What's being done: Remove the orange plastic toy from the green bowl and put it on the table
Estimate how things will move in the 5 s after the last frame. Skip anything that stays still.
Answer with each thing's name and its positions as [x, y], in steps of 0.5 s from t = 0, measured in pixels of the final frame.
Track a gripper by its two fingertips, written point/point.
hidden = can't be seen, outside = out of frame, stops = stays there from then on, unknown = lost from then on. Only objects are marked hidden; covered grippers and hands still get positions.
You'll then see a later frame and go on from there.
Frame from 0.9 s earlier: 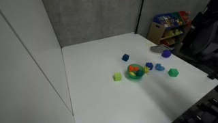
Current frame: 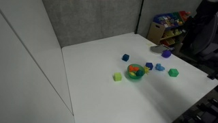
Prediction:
gripper: [196, 33]/[184, 36] [178, 37]/[168, 39] [165, 42]/[156, 43] [156, 51]/[148, 53] [148, 58]/[141, 60] [142, 63]/[135, 66] [138, 66]/[131, 69] [136, 68]/[131, 70] [133, 67]/[131, 68] [133, 63]/[132, 63] [136, 63]/[130, 65]

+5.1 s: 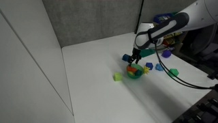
orange plastic toy: [131, 69] [131, 69] [131, 69] [130, 67] [130, 64] [137, 57] [144, 59] [144, 65] stops
gripper: [136, 64]/[130, 66] [137, 67]/[130, 70] [135, 69]/[130, 71] [134, 68]/[131, 70] [133, 64]/[130, 66] [140, 57]/[137, 58] [152, 55]/[148, 56] [157, 51]/[149, 53] [158, 44]/[150, 46] [163, 39]/[155, 42] [171, 37]/[162, 40]

